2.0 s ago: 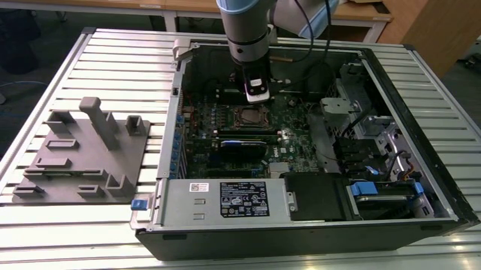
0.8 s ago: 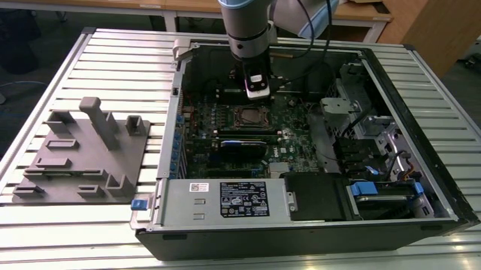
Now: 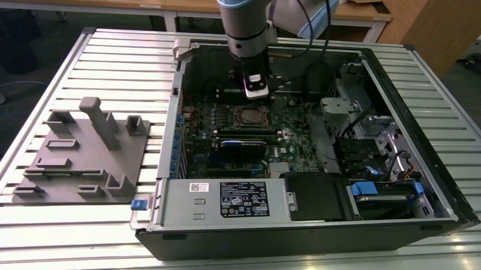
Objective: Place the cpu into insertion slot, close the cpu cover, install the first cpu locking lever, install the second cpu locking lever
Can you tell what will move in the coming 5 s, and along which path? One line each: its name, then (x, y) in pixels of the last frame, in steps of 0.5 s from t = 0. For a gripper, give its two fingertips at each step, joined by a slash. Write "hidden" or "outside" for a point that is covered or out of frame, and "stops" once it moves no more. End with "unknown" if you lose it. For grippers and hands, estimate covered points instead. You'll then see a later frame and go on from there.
gripper: (257, 102)/(257, 102) (256, 102)/(256, 102) (256, 102)/(256, 102) (256, 102)/(256, 102) (256, 101)/(256, 101) (256, 101)/(255, 101) (256, 101)/(255, 101) (256, 100)/(256, 100) (256, 97)/(256, 97) (257, 95)/(256, 95) (257, 93)/(257, 92)

